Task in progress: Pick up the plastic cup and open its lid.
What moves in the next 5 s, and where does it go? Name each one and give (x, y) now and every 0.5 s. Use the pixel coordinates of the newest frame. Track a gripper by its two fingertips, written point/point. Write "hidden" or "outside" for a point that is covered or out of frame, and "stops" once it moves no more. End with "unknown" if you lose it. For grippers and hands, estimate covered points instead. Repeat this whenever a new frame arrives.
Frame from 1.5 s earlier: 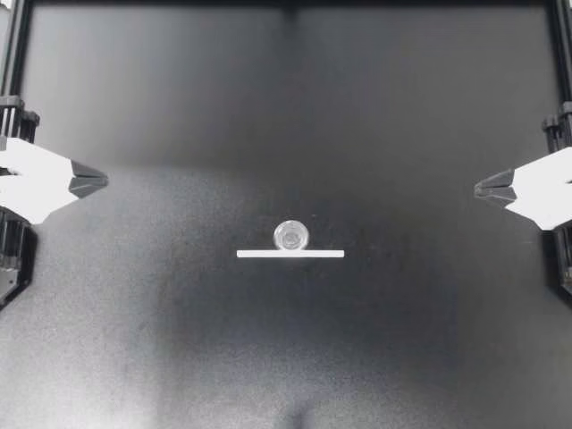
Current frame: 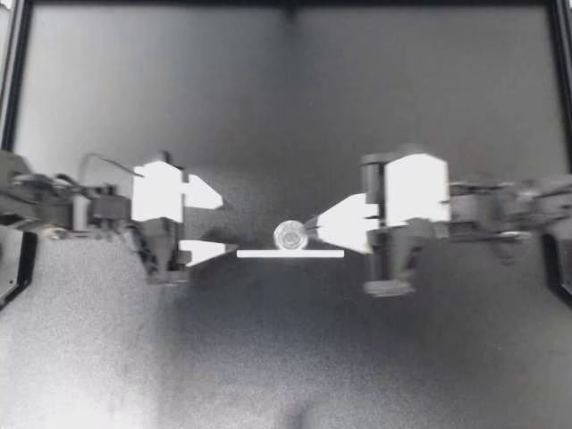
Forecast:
clear plastic cup: (291, 236) (291, 236) (291, 236) (291, 236) (290, 238) (290, 239) (290, 235) (289, 229) (289, 223) (284, 212) (278, 199)
clear plastic lid: (291, 236) (291, 236) (291, 236) (292, 236) (294, 238) (299, 239) (299, 234) (298, 228) (297, 221) (290, 210) (282, 197)
robot's left gripper: (227, 204)/(228, 253) (252, 211)/(254, 258) (270, 213)/(272, 260) (280, 214)/(282, 261) (283, 215)/(285, 261) (288, 219)/(289, 264) (289, 226)/(290, 262) (290, 232)/(291, 256) (288, 223)/(289, 248) (279, 196)/(280, 223) (275, 194)/(275, 221)
robot's right gripper: (312, 233)/(312, 233) (299, 241)/(299, 241) (300, 235)/(300, 235) (302, 237)/(302, 237) (308, 241)/(308, 241) (309, 242)/(309, 242) (309, 240)/(309, 240) (306, 238)/(306, 238) (318, 218)/(318, 218) (349, 225)/(348, 207) (328, 223)/(325, 190)

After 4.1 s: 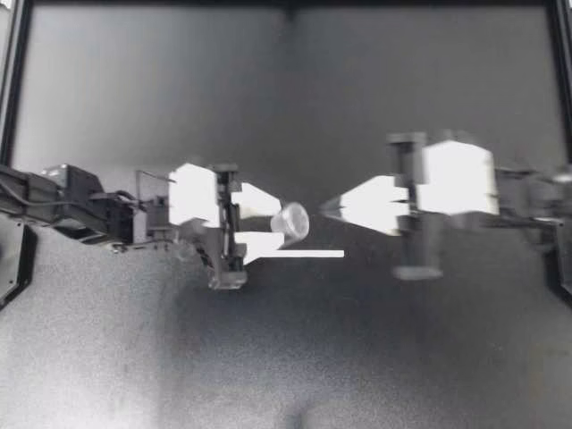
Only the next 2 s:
clear plastic cup: (289, 222) (283, 209) (278, 200) (279, 202) (280, 204)
clear plastic lid: (297, 220) (288, 207) (281, 195) (278, 187) (275, 178)
robot's left gripper: (289, 216)/(291, 242) (276, 193)/(277, 220) (276, 195)/(275, 222) (277, 198)/(276, 225) (278, 201)/(276, 228)
robot's right gripper: (328, 213)/(328, 213) (347, 235)/(344, 199) (323, 217)/(323, 188) (311, 218)/(313, 192) (313, 206)/(321, 179)

